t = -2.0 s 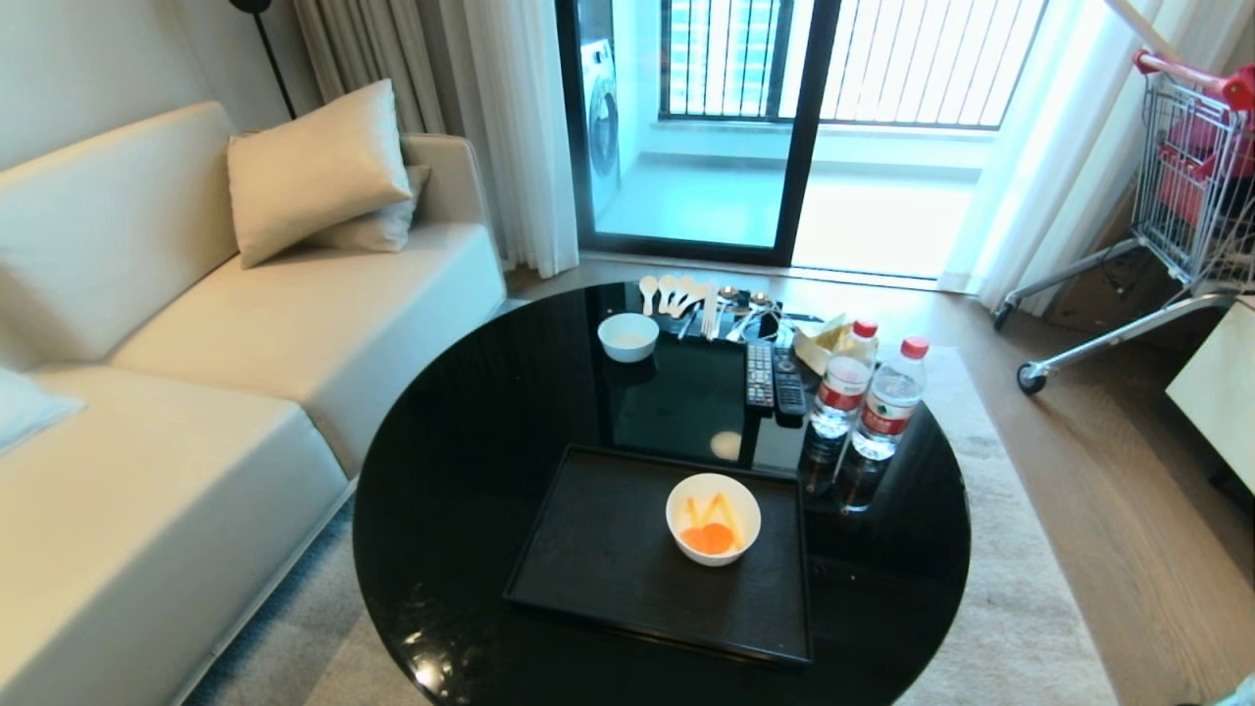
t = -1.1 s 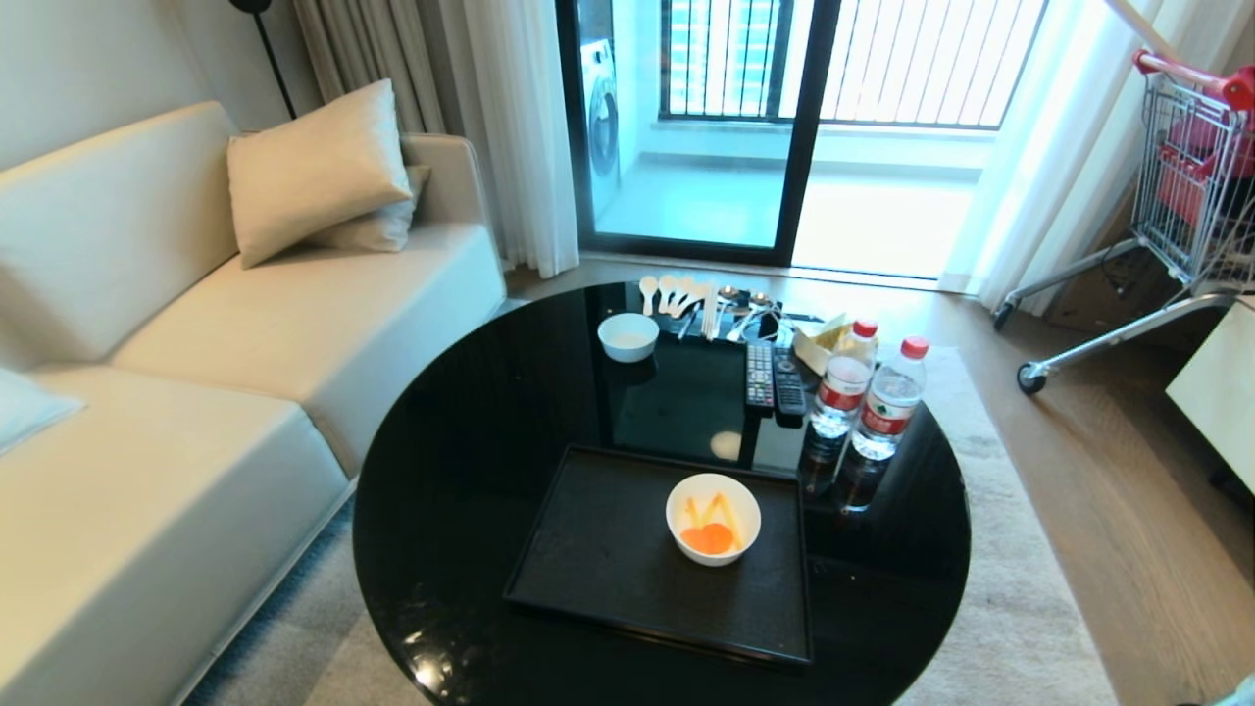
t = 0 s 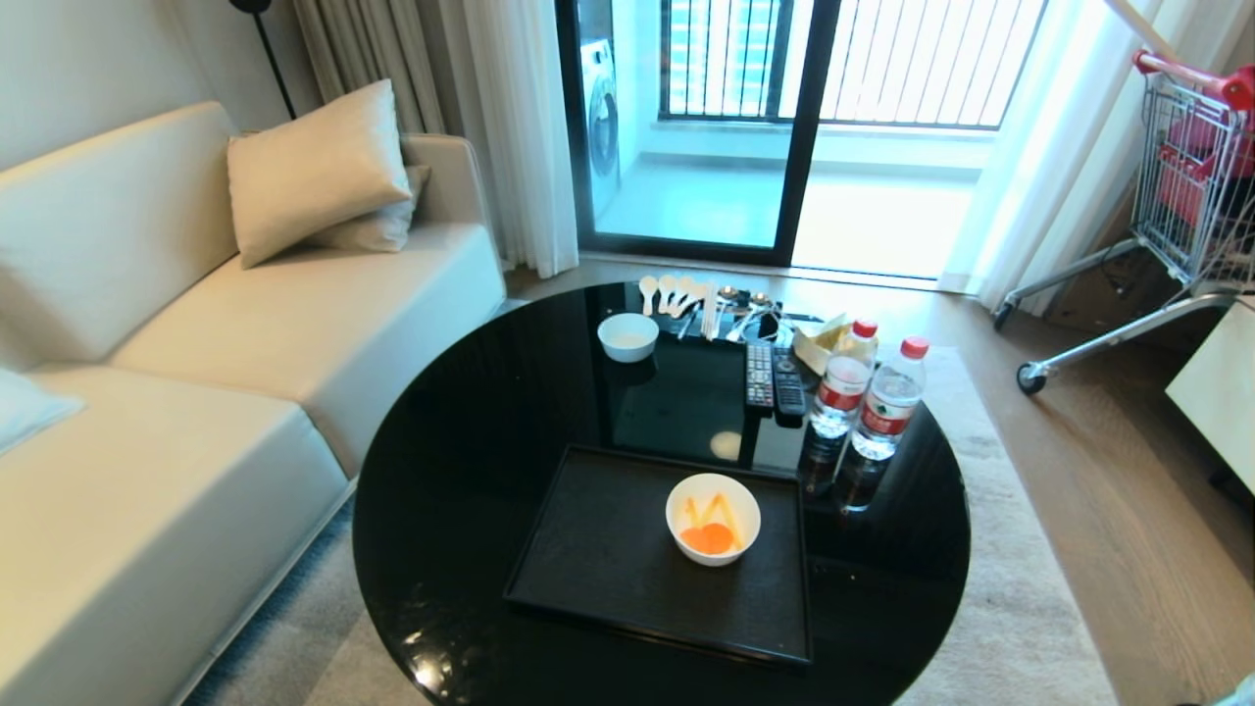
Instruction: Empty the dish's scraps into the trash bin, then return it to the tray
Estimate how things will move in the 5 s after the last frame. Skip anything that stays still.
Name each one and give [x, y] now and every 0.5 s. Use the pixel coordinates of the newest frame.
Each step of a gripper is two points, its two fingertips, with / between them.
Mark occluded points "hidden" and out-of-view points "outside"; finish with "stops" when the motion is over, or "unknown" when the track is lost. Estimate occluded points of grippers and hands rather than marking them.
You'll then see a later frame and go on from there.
robot's right gripper: outside [1144, 353]/[1147, 351] [820, 281]/[822, 280] [772, 412]/[774, 412] [768, 468]/[770, 468] [740, 497]/[767, 498] [718, 510]/[779, 513] [725, 498]/[795, 504] [733, 502]/[808, 509] [735, 506]/[811, 513] [733, 512]/[809, 519]

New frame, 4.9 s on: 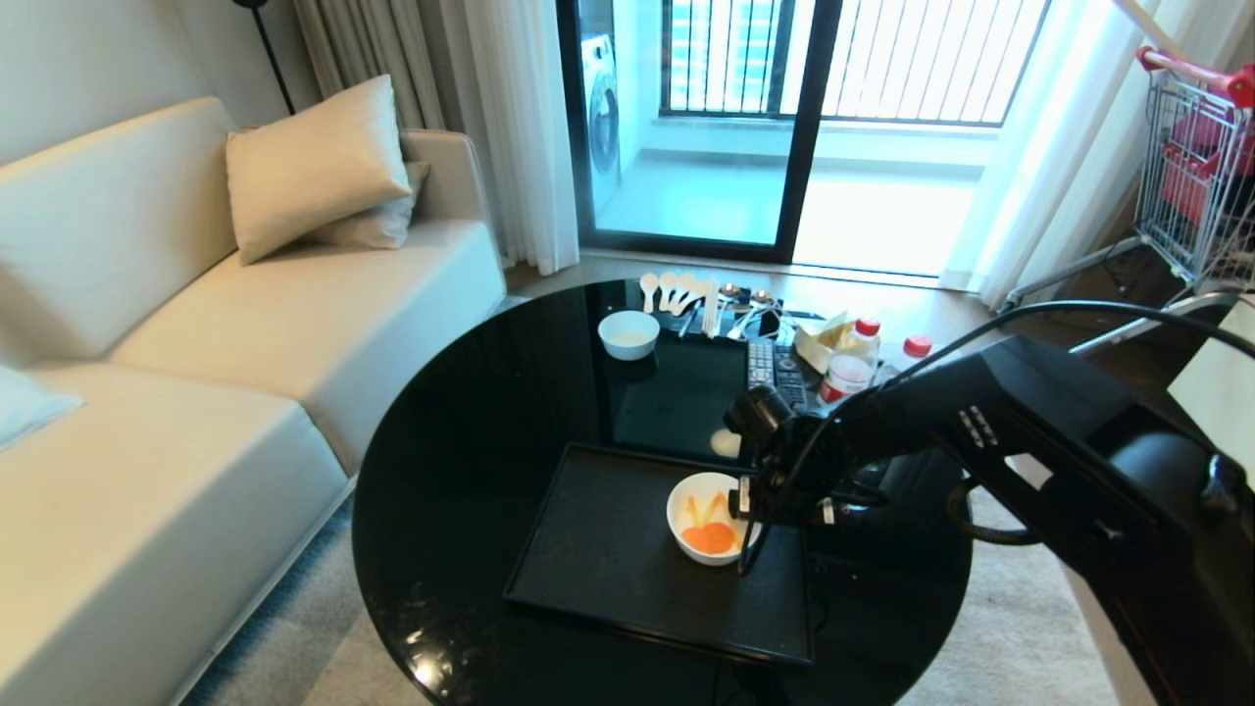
black rectangular tray: [669, 549] [667, 551] [648, 552] [627, 553] stops
robot's right gripper: [734, 511]/[810, 518] [727, 515]/[803, 521] [729, 521]/[789, 525] [749, 524]/[755, 524] [750, 526]/[756, 526] [752, 516]/[757, 516] [758, 511]/[763, 512] [764, 530]/[769, 531] [754, 531]/[775, 535] [735, 525]/[792, 535] [726, 516]/[796, 524]

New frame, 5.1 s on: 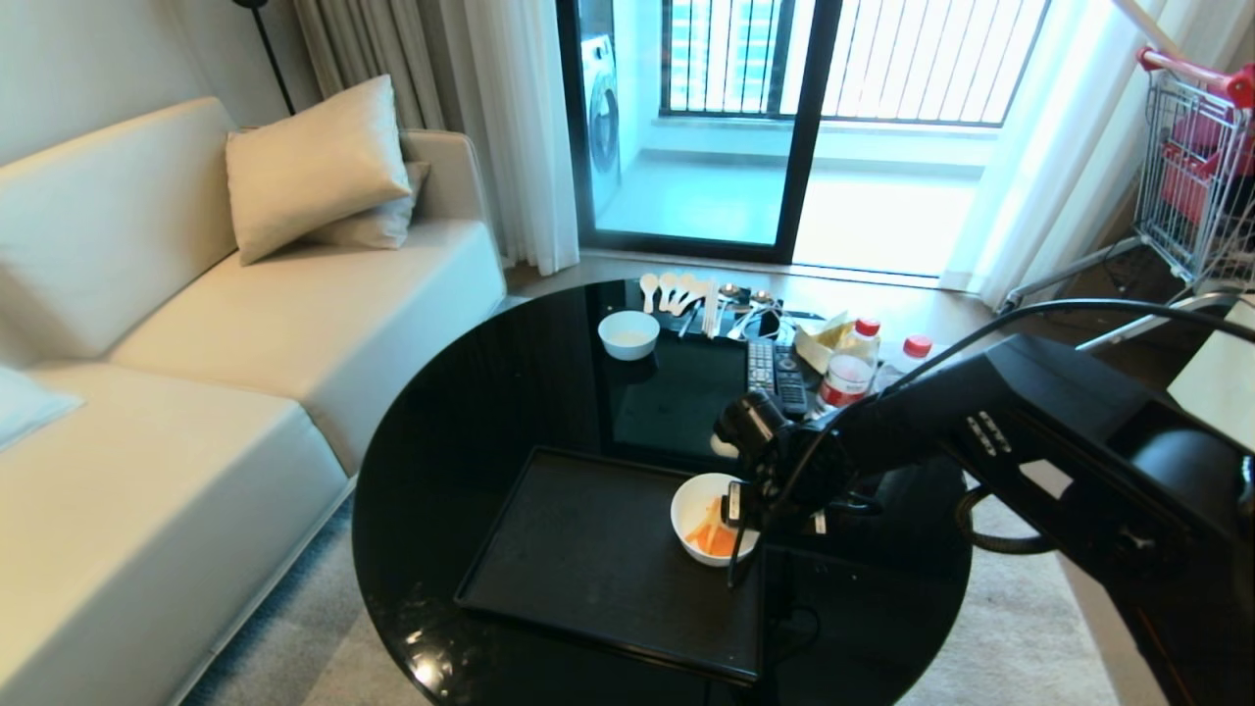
white bowl with food scraps: [718, 520] [720, 520] [722, 520] [722, 520] [727, 511] [815, 518] [916, 527] [1039, 625] [1062, 650] [1070, 662] [1073, 666]
black rectangular tray: [625, 559] [625, 559] [625, 559] [625, 559] [625, 559] [625, 559] [625, 559] [625, 559] [625, 559] [627, 517] [626, 463]
robot's right gripper: [726, 516]/[796, 524] [735, 519]/[787, 525] [759, 526]/[761, 526] [759, 526]/[761, 526] [768, 513]/[770, 513] [823, 501]/[826, 502] [958, 521]/[961, 523] [1111, 661]/[1115, 663] [1144, 695]/[1148, 697] outside outside

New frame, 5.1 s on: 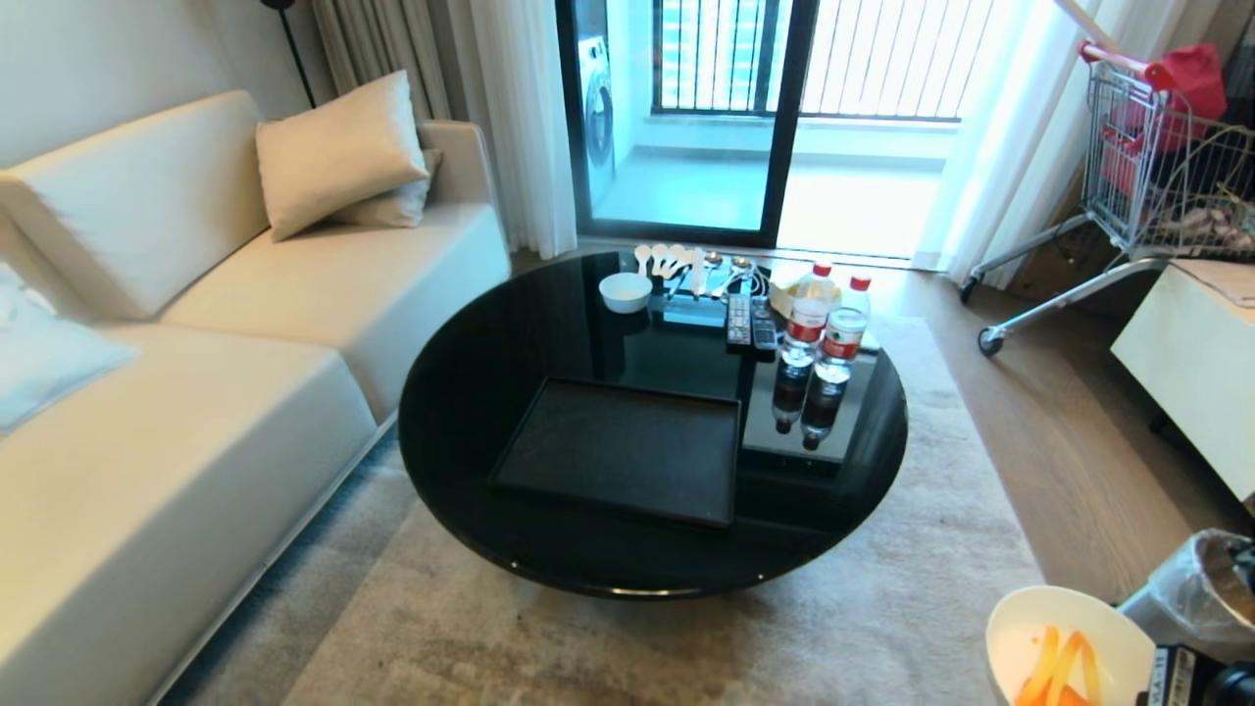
white bowl with food scraps: [1075, 667] [1078, 665] [1093, 676] [1106, 677] [1113, 681] [1120, 690] [1127, 699] [1134, 703] stops
black rectangular tray: [625, 449] [625, 434] [625, 433] [625, 433] [566, 448] [455, 475] [334, 511] [150, 606] [38, 659] [20, 667] [19, 670]

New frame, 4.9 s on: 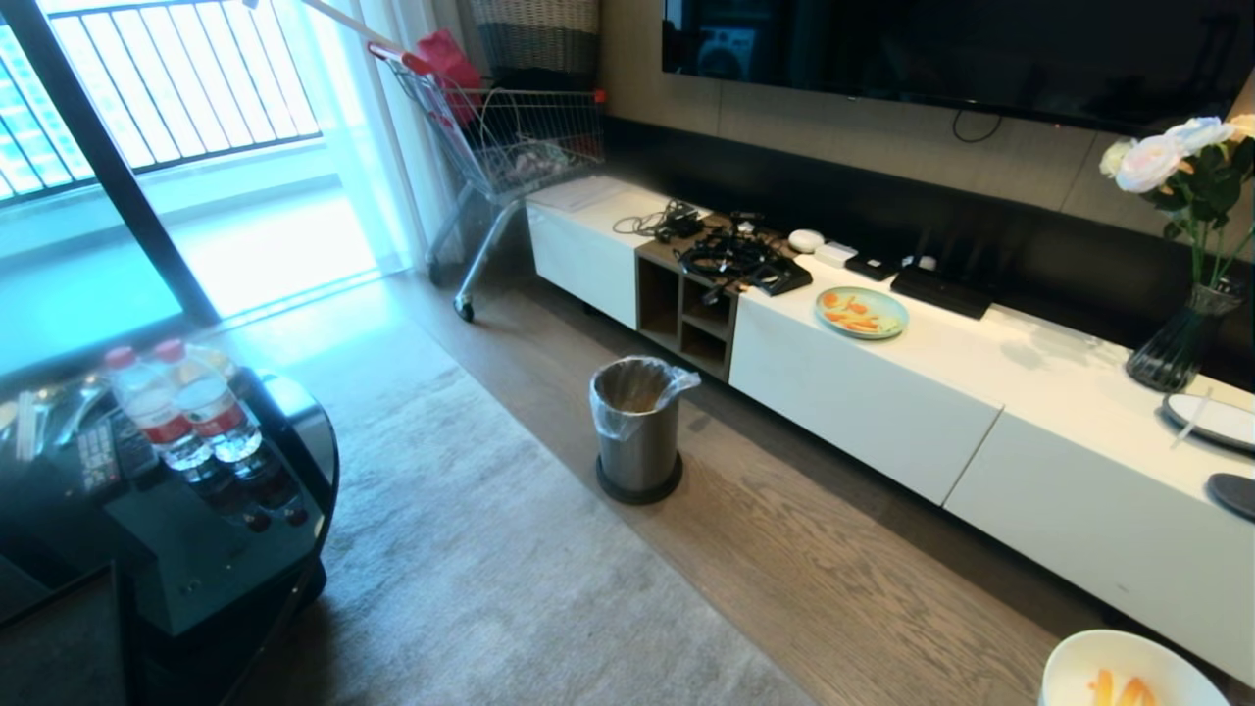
white bowl with food scraps: [1137, 704] [1134, 703] [1132, 702] [1130, 702] [1128, 702] [1131, 704] [1137, 704] [1138, 704] [1125, 677] [1091, 619] [1040, 582]
robot's right gripper: outside outside outside outside outside outside outside outside outside [1155, 635]/[1159, 637] [1100, 606]/[1104, 608]

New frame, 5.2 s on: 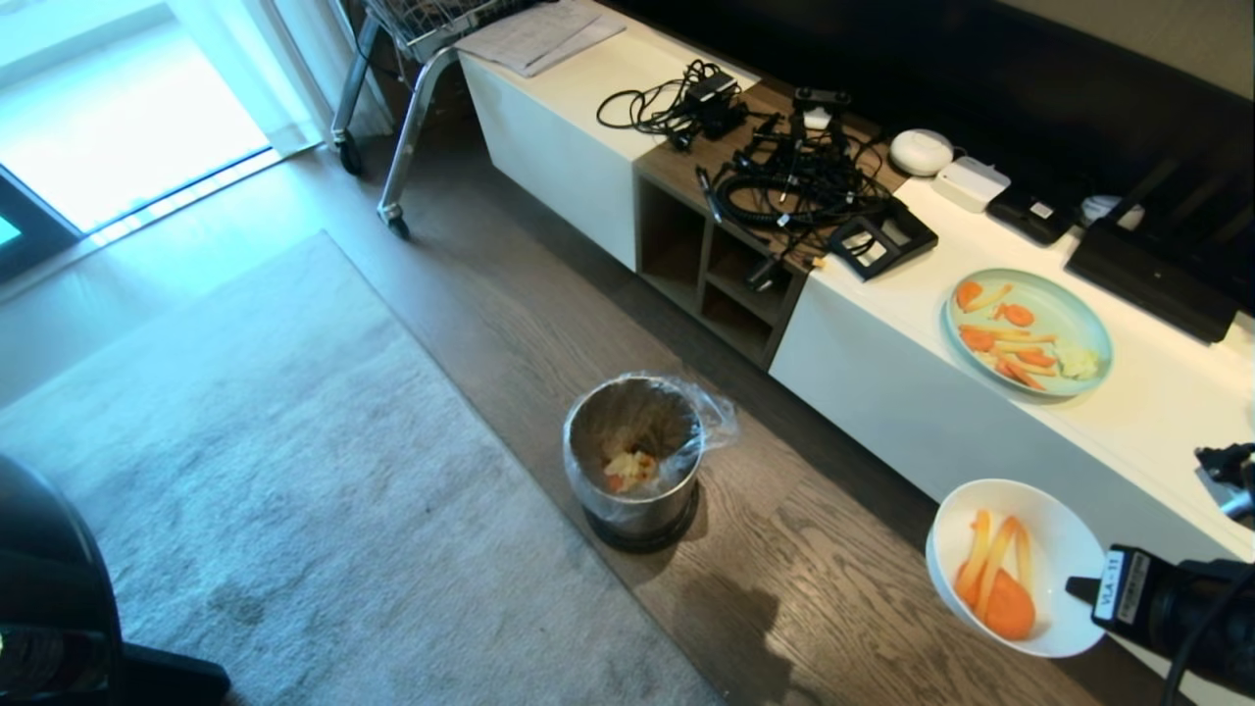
white bowl with food scraps: [1020, 567] [1009, 572] [998, 553] [987, 532] [970, 501] [872, 401] [745, 341] [697, 336] [661, 339] [663, 334] [666, 329]
robot's right gripper: [1079, 592]/[1083, 593] [1066, 593]/[1070, 594] [1053, 563]/[1056, 564] [1037, 535]/[1040, 536] [1027, 517]/[1031, 518] [926, 407]/[929, 408] [795, 334]/[798, 335] [718, 310]/[721, 310] [706, 319]/[709, 318] [695, 329]/[698, 327] [705, 296]/[707, 294]

